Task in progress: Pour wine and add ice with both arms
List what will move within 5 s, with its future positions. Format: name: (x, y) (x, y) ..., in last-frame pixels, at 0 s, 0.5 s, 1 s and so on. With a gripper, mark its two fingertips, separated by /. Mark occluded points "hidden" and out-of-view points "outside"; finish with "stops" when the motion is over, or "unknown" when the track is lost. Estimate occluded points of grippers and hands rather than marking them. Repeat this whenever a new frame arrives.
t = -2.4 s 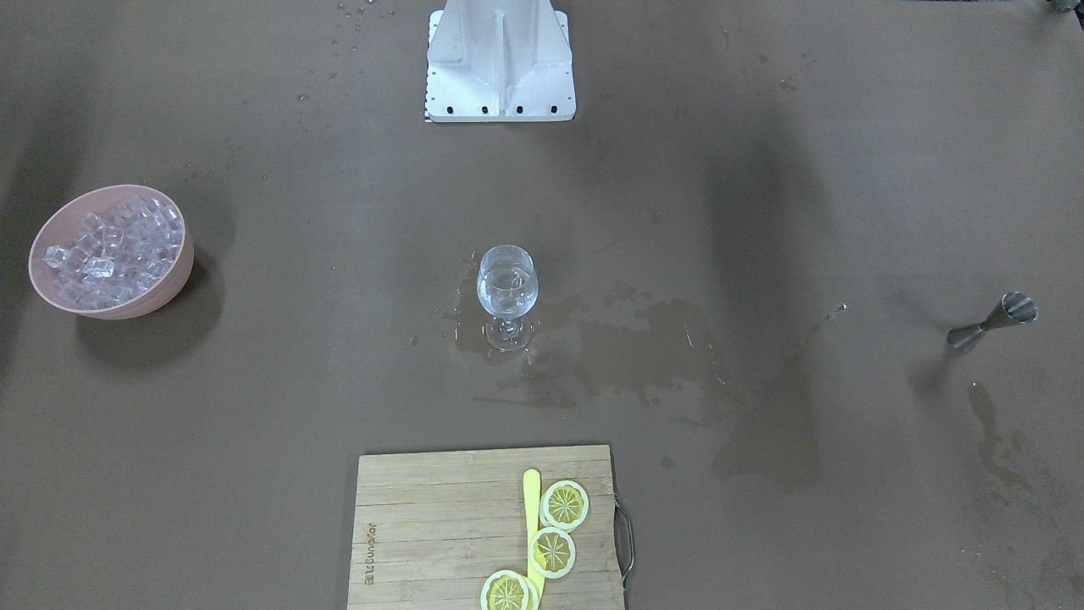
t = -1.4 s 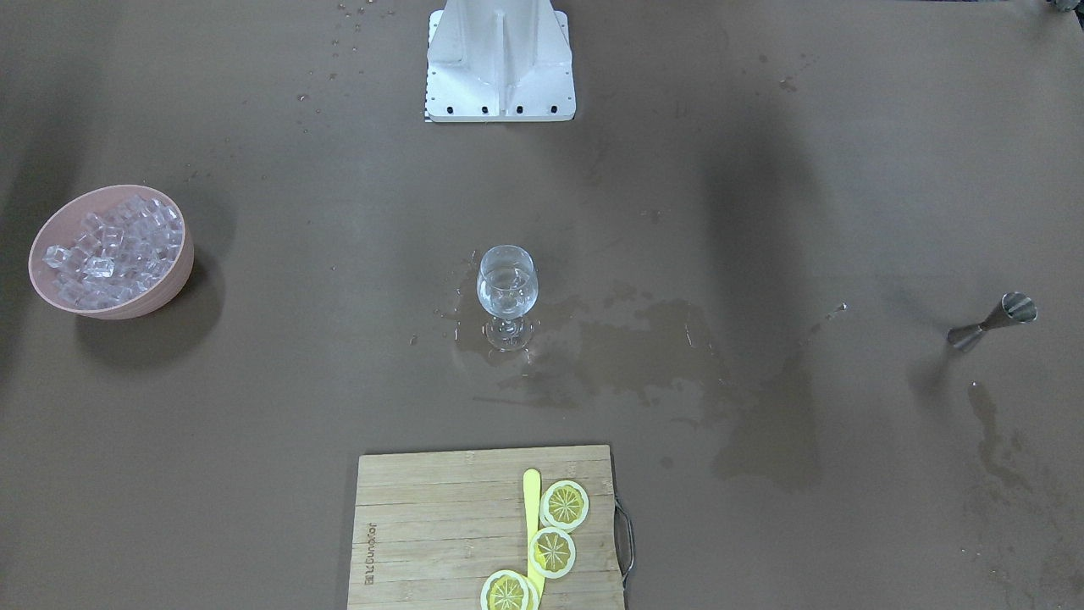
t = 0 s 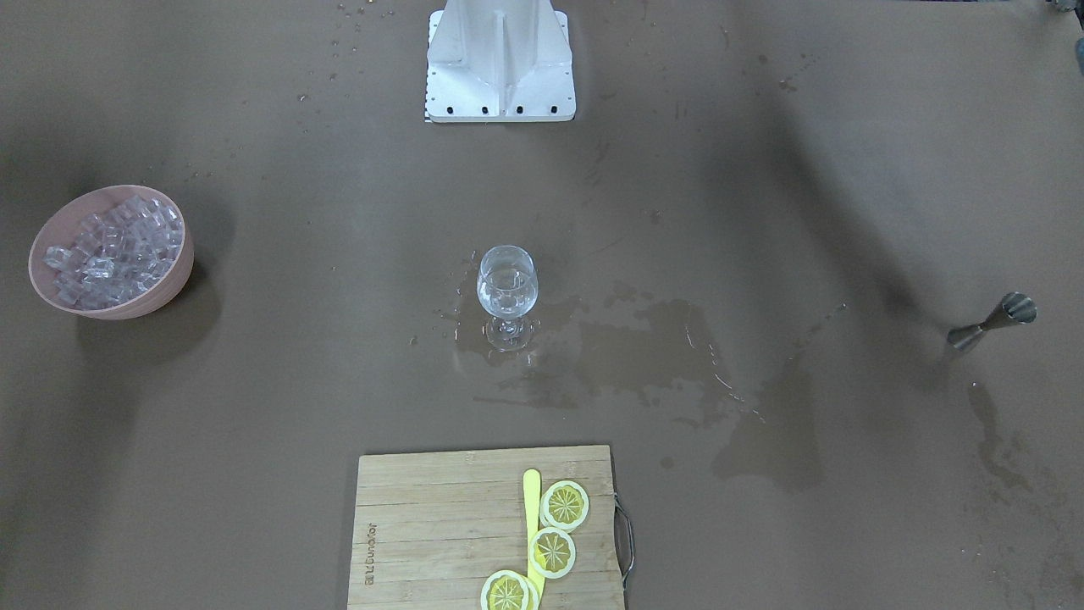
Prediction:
robot's left gripper: outside outside/(1053, 246) (1076, 274)/(1018, 262) (1057, 280)/(1001, 269) (1035, 287)/(980, 276) (1042, 298)/(985, 288) (1016, 310)/(961, 300) (993, 328)/(937, 317) (997, 329)/(941, 319) stops
robot's right gripper: outside (70, 262)/(1, 256) (96, 265)/(34, 257) (107, 264)/(46, 256) (122, 263)/(66, 254) (127, 270)/(75, 262) (125, 276)/(79, 269) (131, 273)/(87, 266) (126, 265)/(90, 258) stops

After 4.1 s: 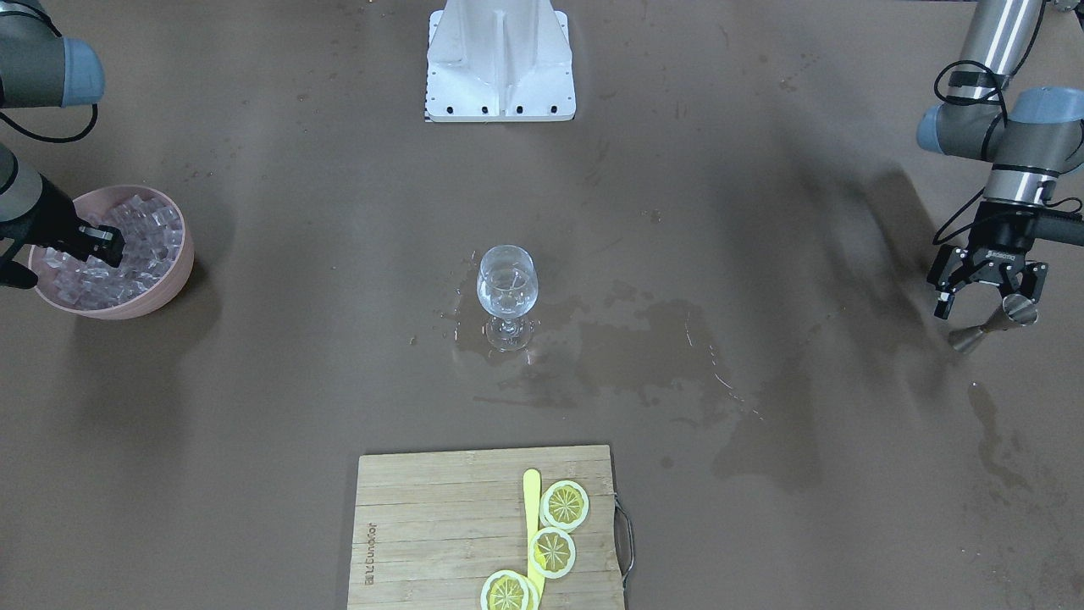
clear ice cube: (100, 266) (99, 267) (97, 267) (94, 266) (87, 263) (78, 259) (62, 248) (52, 240) (49, 235) stops
robot's left gripper: (997, 329)/(941, 319) (994, 330)/(943, 321) (994, 331)/(946, 323) (992, 336)/(947, 328) (1003, 338)/(958, 331) (1011, 339)/(965, 334) (1010, 344)/(969, 339) (1006, 345)/(974, 342) (996, 346)/(981, 345) (993, 347)/(980, 346) (985, 353)/(971, 351)
robot's right gripper: (124, 264)/(91, 258) (123, 263)/(93, 257) (120, 264)/(92, 259) (118, 268)/(92, 263) (115, 268)/(97, 265) (99, 262)/(81, 259) (84, 252)/(64, 250) (74, 239)/(53, 238) (71, 234)/(50, 232) stops

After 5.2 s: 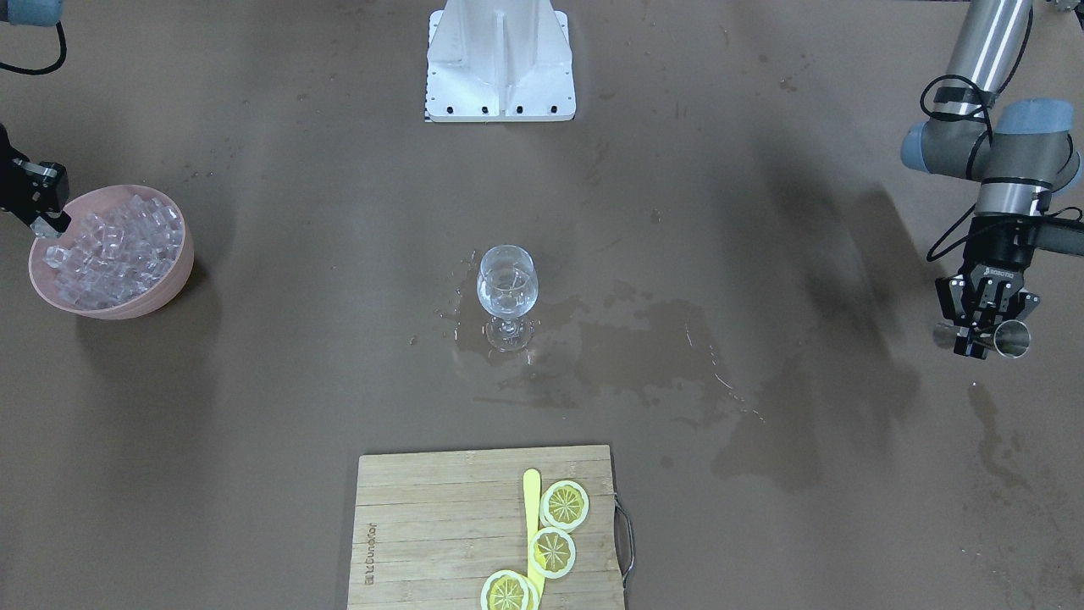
steel jigger: (986, 337) (947, 360) (874, 361) (795, 358) (721, 340) (651, 312) (601, 292) (590, 289) (578, 283) (566, 276) (560, 271)
clear ice cube: (46, 229) (44, 223) (38, 221) (30, 221) (36, 224) (50, 230) (74, 239) (115, 255) (162, 254) (210, 244) (250, 235)
robot's left gripper: (975, 359)/(961, 356) (937, 384)/(923, 380) (885, 397)/(869, 390) (788, 397)/(772, 389) (699, 367)/(683, 358) (639, 342)/(623, 333) (594, 324)/(581, 317) (587, 319)/(577, 315) (585, 317)/(578, 315) (565, 303)/(559, 302) (553, 296)/(550, 296)
robot's right gripper: (70, 229)/(49, 228) (69, 224)/(49, 223) (61, 220)/(41, 219) (55, 221)/(34, 220) (54, 224)/(34, 223) (70, 231)/(49, 230) (91, 237)/(69, 236) (130, 256)/(107, 254) (182, 268)/(159, 266) (240, 247)/(218, 245) (279, 239)/(257, 238)

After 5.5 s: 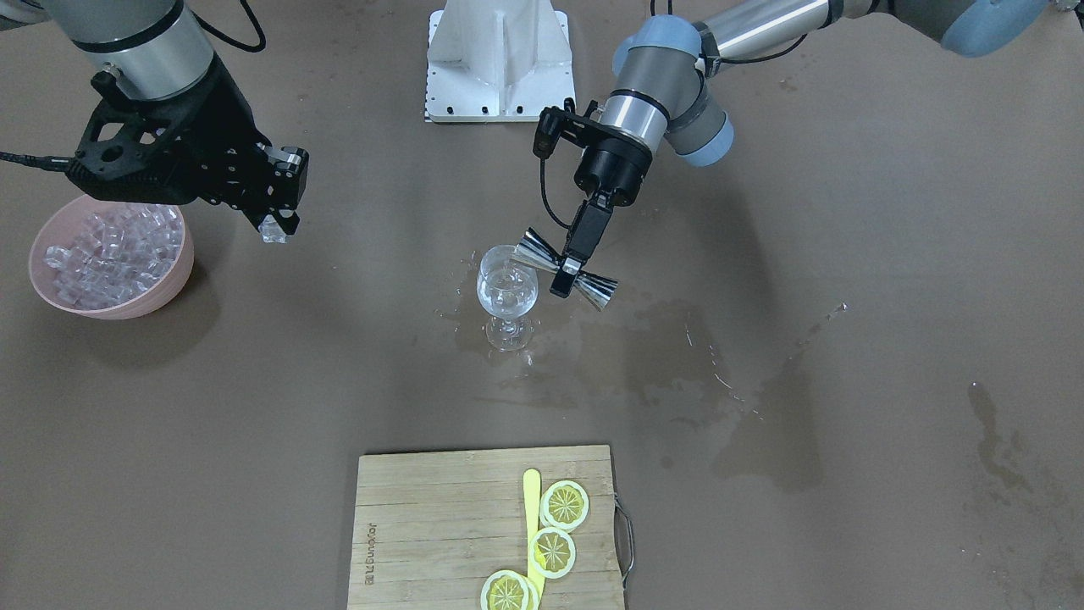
steel jigger: (564, 269) (563, 267) (555, 247) (543, 214) (603, 233) (673, 259) (786, 280) (924, 309) (992, 322) (1018, 324) (1027, 328)
clear ice cube: (274, 230) (286, 229) (298, 233) (309, 241) (343, 255) (379, 270) (422, 263) (462, 259) (486, 262) (503, 270) (507, 282)
robot's left gripper: (559, 295)/(557, 297) (561, 294)/(562, 296) (558, 287)/(560, 291) (537, 238)/(534, 241) (577, 253)/(567, 252) (673, 293)/(657, 289) (787, 321)/(768, 316) (914, 352)/(896, 348) (1009, 355)/(991, 353) (1020, 352)/(1003, 350) (1024, 354)/(1008, 352)
robot's right gripper: (296, 235)/(274, 233) (309, 232)/(287, 230) (319, 236)/(296, 234) (332, 246)/(309, 244) (352, 258)/(329, 255) (395, 275)/(371, 272) (442, 271)/(418, 268) (478, 263)/(455, 261) (511, 268)/(489, 266) (525, 277)/(503, 276) (523, 278)/(496, 276)

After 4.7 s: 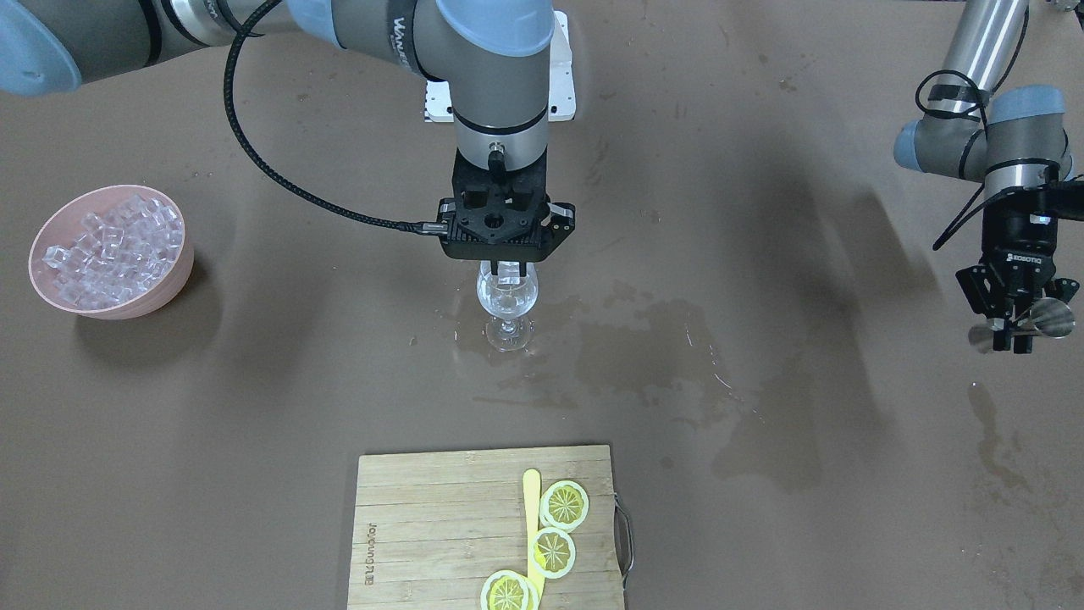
steel jigger: (1026, 325) (1028, 330) (1018, 336) (1001, 338) (989, 339) (984, 339) (979, 339) (975, 339) (972, 340) stops
robot's left gripper: (1021, 353)/(1004, 351) (1024, 355)/(1007, 353) (1013, 360)/(998, 358) (996, 363)/(980, 361) (984, 362)/(969, 360) (977, 361)/(962, 359) (972, 360)/(958, 358) (969, 361)/(954, 359) (967, 362)/(953, 360) (964, 364)/(948, 362) (969, 366)/(938, 361)
robot's right gripper: (523, 278)/(501, 277) (530, 276)/(491, 274) (524, 282)/(459, 277) (375, 280)/(288, 281) (117, 270)/(18, 282) outside outside outside stops

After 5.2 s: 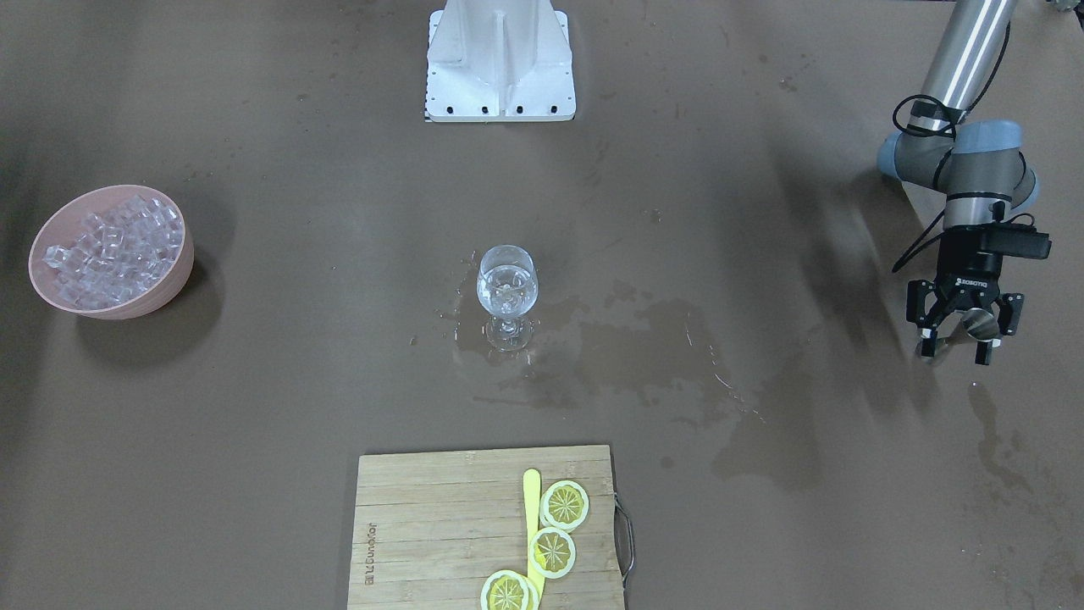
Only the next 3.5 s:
robot's left gripper: (975, 365)/(932, 359) (994, 358)/(929, 349) (1010, 328)/(947, 320) (1030, 286)/(968, 277) (1078, 285)/(1016, 279) outside outside outside

